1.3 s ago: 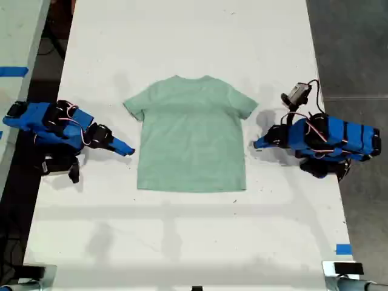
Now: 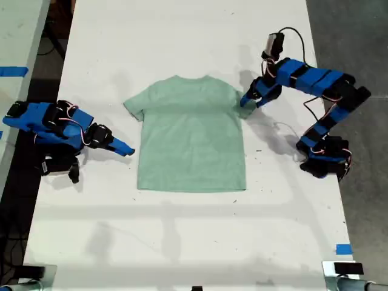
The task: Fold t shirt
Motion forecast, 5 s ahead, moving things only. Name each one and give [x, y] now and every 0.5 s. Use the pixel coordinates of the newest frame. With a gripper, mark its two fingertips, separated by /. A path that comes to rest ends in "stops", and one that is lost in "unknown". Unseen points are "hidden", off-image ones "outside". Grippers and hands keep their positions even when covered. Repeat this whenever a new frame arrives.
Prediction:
robot's right gripper: [255, 101]/[266, 103] [260, 105]/[264, 106] [250, 90]/[251, 91] [212, 113]/[213, 113] [207, 118]/[212, 117] [253, 117]/[254, 117] [258, 142]/[258, 143] stops

